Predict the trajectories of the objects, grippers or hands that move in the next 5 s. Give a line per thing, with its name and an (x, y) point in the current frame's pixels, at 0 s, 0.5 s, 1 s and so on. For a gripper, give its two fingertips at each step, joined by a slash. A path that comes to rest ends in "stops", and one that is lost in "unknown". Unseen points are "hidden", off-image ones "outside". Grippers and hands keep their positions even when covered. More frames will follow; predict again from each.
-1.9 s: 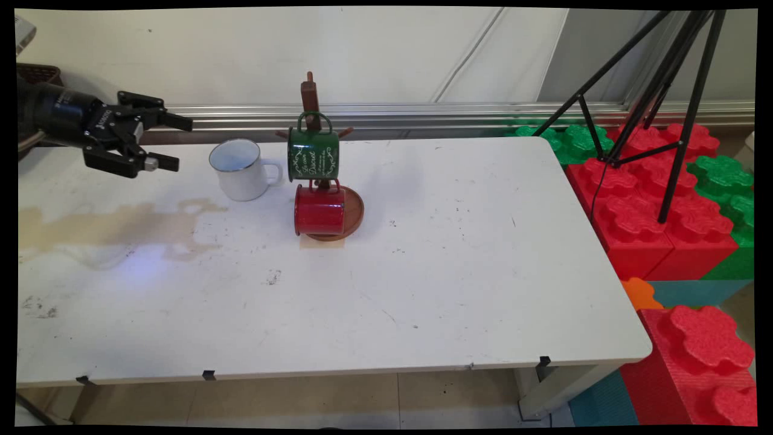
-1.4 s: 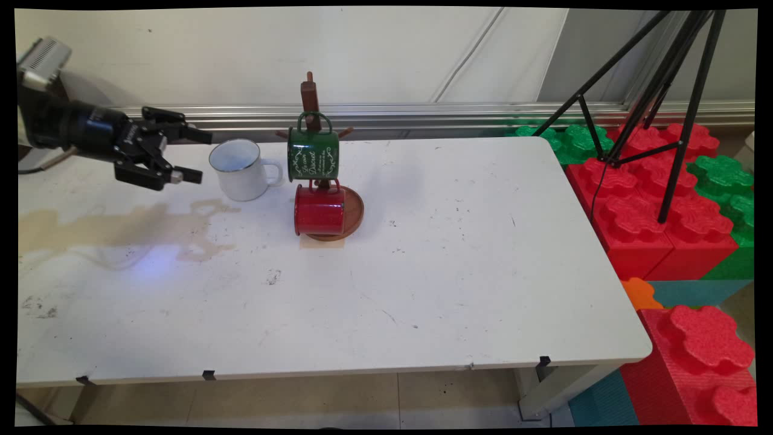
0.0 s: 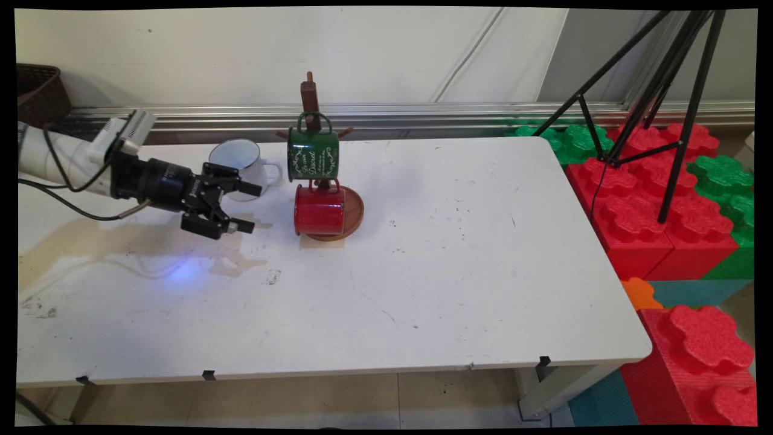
robot gripper: (254, 228)/(261, 191) (267, 235)/(273, 201) (279, 233)/(284, 203) (297, 229)/(300, 202) (308, 227)/(310, 202) (316, 227)/(317, 203) (317, 231)/(319, 206) (325, 227)/(325, 218) (325, 227)/(325, 221) (324, 227)/(324, 221) (317, 234)/(317, 227)

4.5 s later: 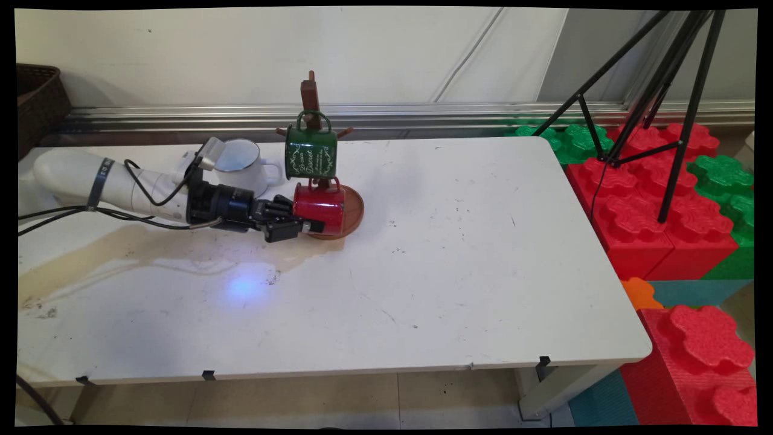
red mug: (319, 207) (313, 213) (291, 215) (268, 216) (245, 217) (216, 214) (199, 214) (187, 218) (182, 224) (181, 230) (183, 234)
robot gripper: (324, 227)/(324, 221) (317, 234)/(317, 228) (293, 237)/(293, 231) (269, 241)/(269, 234) (244, 244)/(244, 237) (216, 240)/(217, 233) (198, 241)/(199, 234) (184, 245)/(186, 239) (177, 251)/(179, 245) (175, 256)/(178, 250) (177, 260)/(180, 254)

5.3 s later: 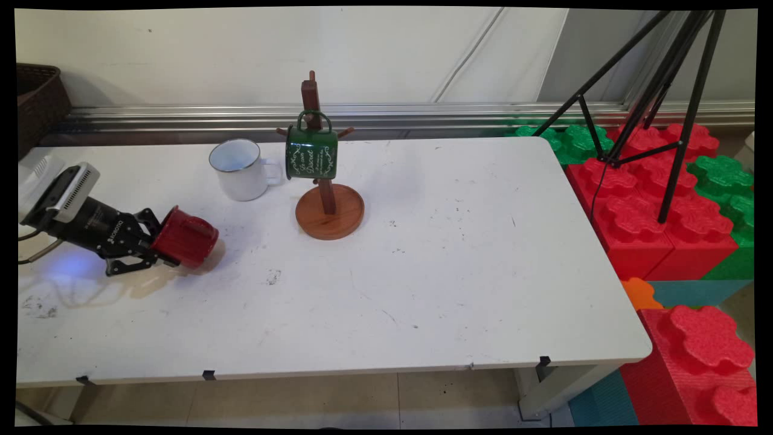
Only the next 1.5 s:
robot gripper: (179, 262)/(181, 256) (181, 264)/(184, 257) (181, 265)/(184, 259) (171, 277)/(187, 234)

